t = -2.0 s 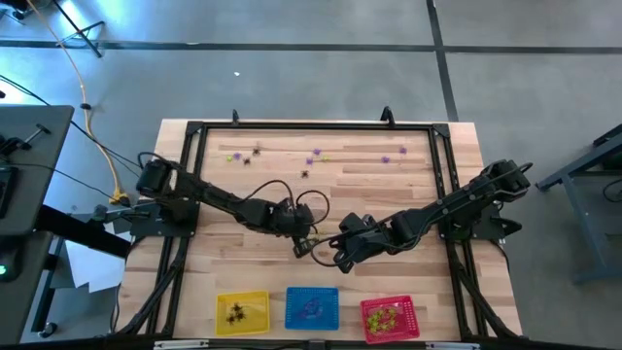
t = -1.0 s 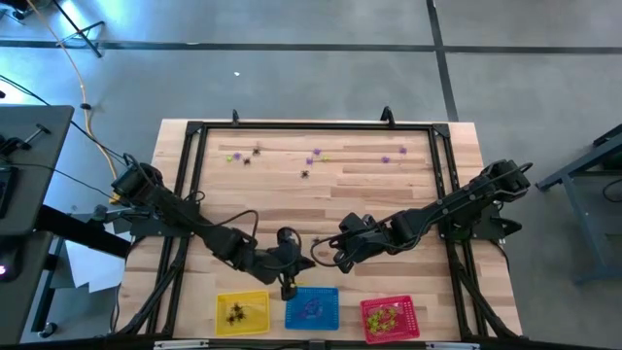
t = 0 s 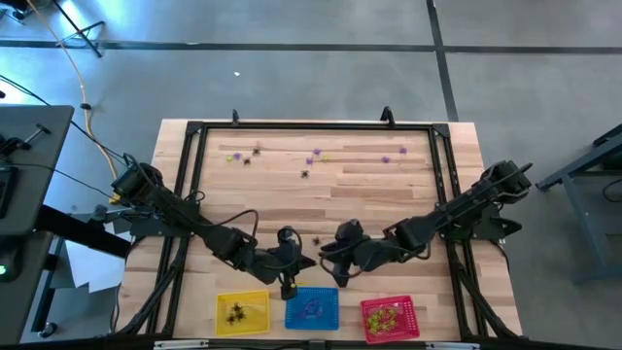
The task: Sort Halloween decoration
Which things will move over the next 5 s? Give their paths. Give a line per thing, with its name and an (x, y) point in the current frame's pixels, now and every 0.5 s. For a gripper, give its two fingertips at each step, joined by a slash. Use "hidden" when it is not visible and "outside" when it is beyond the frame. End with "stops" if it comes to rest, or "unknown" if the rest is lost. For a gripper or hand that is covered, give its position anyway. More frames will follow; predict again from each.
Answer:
robot's left gripper: (315, 263)/(315, 263) (315, 263)/(315, 263) (317, 264)/(317, 264) (319, 259)/(319, 259) (318, 259)/(318, 259) (320, 259)/(320, 259) (323, 259)/(323, 259) (323, 257)/(323, 259) (316, 254)/(317, 264) (302, 262)/(303, 271) (294, 267)/(294, 276)
robot's right gripper: (319, 253)/(321, 249) (320, 266)/(322, 262) (320, 262)/(322, 258) (319, 258)/(322, 255) (319, 261)/(321, 257) (319, 265)/(321, 261) (320, 265)/(321, 262) (320, 263)/(320, 263) (337, 275)/(337, 275) (382, 316)/(382, 316) (374, 308)/(376, 307)

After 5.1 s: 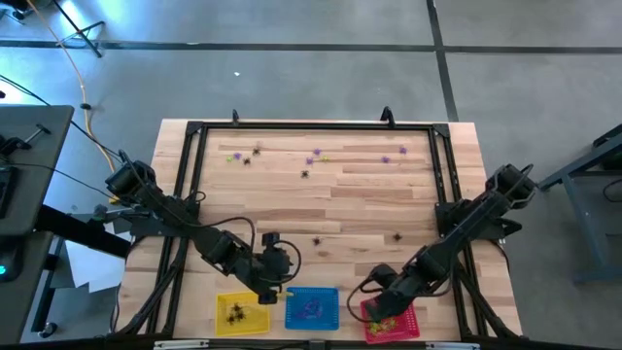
robot's left gripper: (292, 266)/(292, 275) (295, 257)/(295, 265) (294, 240)/(294, 248) (296, 230)/(298, 238) (297, 225)/(298, 233) (293, 224)/(295, 232) (287, 231)/(288, 239) (285, 239)/(287, 247) (286, 236)/(287, 245) stops
robot's right gripper: (379, 314)/(382, 312) (388, 293)/(392, 290) (399, 254)/(402, 251) (397, 239)/(399, 234) (399, 237)/(401, 233) (395, 236)/(395, 236) (359, 234)/(359, 234) (373, 234)/(374, 232) (370, 231)/(377, 225) (369, 236)/(376, 231) (375, 240)/(377, 237)

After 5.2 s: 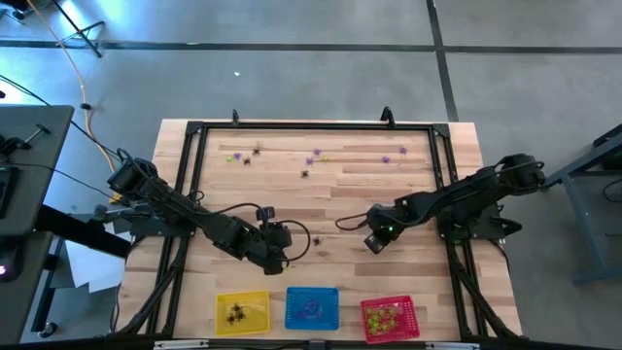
black toy spider: hidden hidden hidden (320, 218) (318, 221) (318, 221) hidden hidden hidden hidden (236, 310)
robot's left gripper: (287, 233)/(288, 241) (287, 233)/(288, 241) (294, 229)/(296, 237) (317, 224)/(319, 233) (320, 213)/(323, 222) (323, 217)/(323, 218) (322, 219)/(322, 219) (265, 274)/(265, 274) (242, 310)/(242, 311) (250, 307)/(252, 314) (300, 252)/(300, 261)
robot's right gripper: (377, 243)/(378, 242) (370, 239)/(370, 239) (342, 227)/(342, 227) (324, 217)/(324, 217) (320, 221)/(320, 221) (320, 222)/(320, 222) (320, 224)/(321, 216) (342, 224)/(346, 216) (344, 230)/(348, 222) (348, 240)/(352, 231) (364, 230)/(369, 222)

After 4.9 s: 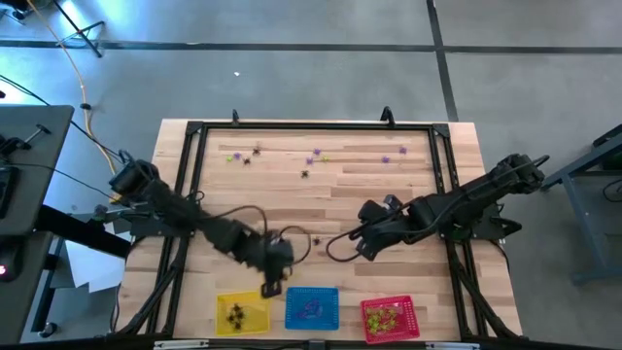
black toy spider: (316, 241) hidden hidden hidden (316, 241) hidden hidden (252, 310) stops
robot's left gripper: (286, 268)/(287, 276) (313, 236)/(312, 244) (315, 233)/(314, 240) (311, 236)/(311, 239) (306, 236)/(306, 236) (280, 266)/(280, 266) (238, 305)/(238, 305) (235, 305)/(237, 310) (272, 256)/(274, 261) (295, 208)/(295, 213) (300, 170)/(302, 174)
robot's right gripper: (360, 231)/(365, 223) (366, 230)/(371, 222) (366, 230)/(371, 222) (367, 229)/(371, 221) (367, 228)/(372, 221) (367, 228)/(372, 221) (366, 229)/(372, 222) (368, 234)/(373, 227) (368, 222)/(374, 216) (374, 205)/(380, 199) (375, 203)/(380, 196)

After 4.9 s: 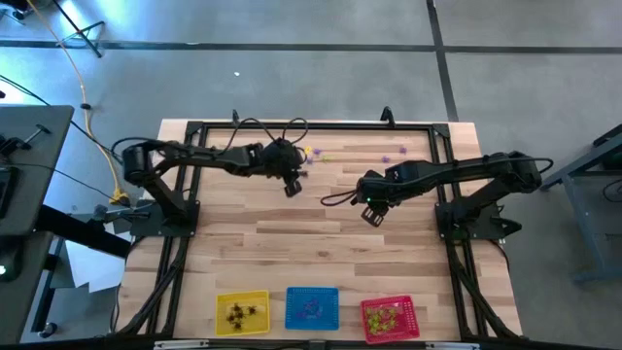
black toy spider: (304, 174) (304, 174) (304, 174) (304, 174) hidden hidden hidden (246, 309) stops
robot's left gripper: (301, 170)/(303, 174) (305, 172)/(307, 176) (303, 174)/(304, 177) (303, 179)/(303, 179) (296, 201)/(296, 201) (254, 295)/(254, 295) (246, 305)/(246, 305) (251, 299)/(253, 303) (287, 229)/(289, 234) (283, 209)/(286, 213) (286, 215)/(289, 219)
robot's right gripper: (375, 204)/(380, 197) (375, 198)/(380, 191) (375, 198)/(380, 191) (374, 198)/(380, 191) (373, 198)/(378, 191) (368, 197)/(374, 190) (367, 191)/(373, 185) (370, 201)/(375, 194) (369, 195)/(374, 187) (383, 185)/(388, 178) (383, 169)/(388, 163)

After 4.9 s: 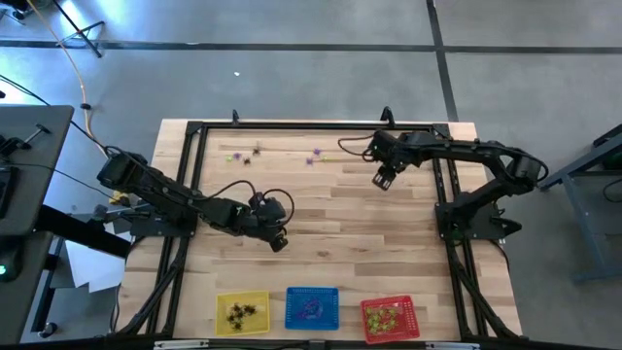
robot's left gripper: (286, 216)/(288, 220) (286, 208)/(289, 212) (286, 208)/(289, 212) (286, 209)/(289, 214) (286, 213)/(289, 218) (286, 215)/(289, 219) (286, 218)/(288, 222) (287, 219)/(289, 223) (287, 221)/(289, 225) (286, 229)/(288, 234) (286, 229)/(288, 233)
robot's right gripper: (384, 173)/(388, 167) (375, 161)/(380, 155) (382, 163)/(387, 157) (384, 159)/(390, 154) (382, 165)/(387, 161) (390, 166)/(390, 166) (364, 193)/(364, 193) (336, 277)/(336, 277) (320, 307)/(320, 307) (326, 298)/(327, 290) (381, 209)/(385, 203)

